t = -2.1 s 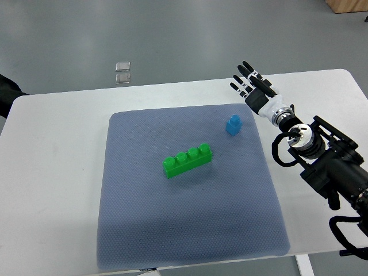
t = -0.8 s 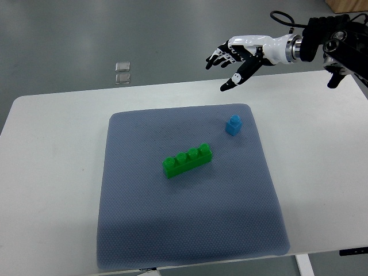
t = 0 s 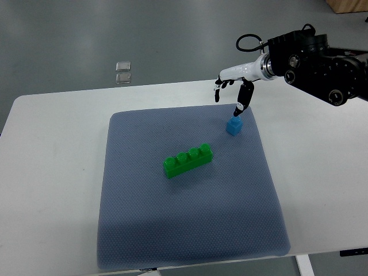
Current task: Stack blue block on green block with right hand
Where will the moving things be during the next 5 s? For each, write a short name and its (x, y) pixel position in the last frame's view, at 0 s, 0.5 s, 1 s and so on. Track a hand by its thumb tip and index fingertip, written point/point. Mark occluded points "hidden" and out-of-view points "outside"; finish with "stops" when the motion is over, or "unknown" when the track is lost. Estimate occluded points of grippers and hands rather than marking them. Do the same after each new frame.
small blue block: (233, 125) (233, 125) (233, 125) (233, 125) (233, 125) (233, 125) (232, 125) (221, 113) (198, 104) (181, 111) (182, 122)
five-fingered robot hand: (236, 114)/(217, 101) (236, 120)/(219, 109) (237, 126)/(222, 116) (237, 129)/(223, 121) (236, 129)/(224, 122) (235, 130)/(223, 123) (231, 129)/(221, 123) (220, 118)/(210, 112) (196, 107)/(184, 102) (178, 115)/(167, 110) (179, 126)/(169, 121)

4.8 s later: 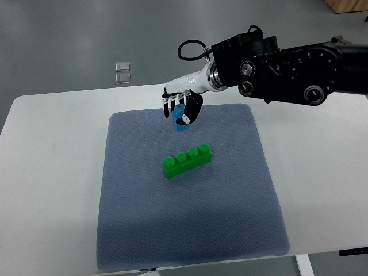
small blue block: (181, 117) (185, 129) (189, 139) (192, 143) (194, 146) (196, 147) (196, 148) (193, 148) (194, 148) stops
five-fingered robot hand: (178, 121)/(167, 117) (182, 133)/(171, 128) (186, 142)/(177, 136) (189, 147)/(179, 141) (191, 149)/(181, 143) (193, 151)/(184, 145) (193, 152)/(184, 146) (191, 152)/(181, 146) (193, 153)/(182, 146) (194, 155)/(183, 148) (193, 157)/(183, 151)

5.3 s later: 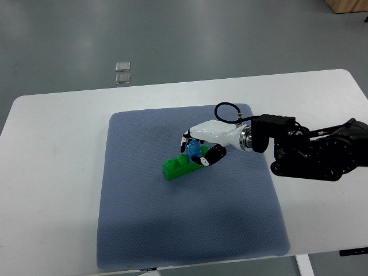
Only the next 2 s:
five-fingered robot hand: (193, 159)/(183, 152) (199, 162)/(179, 143) (184, 84)/(177, 59) (227, 59)/(215, 38) (264, 67)/(256, 46)

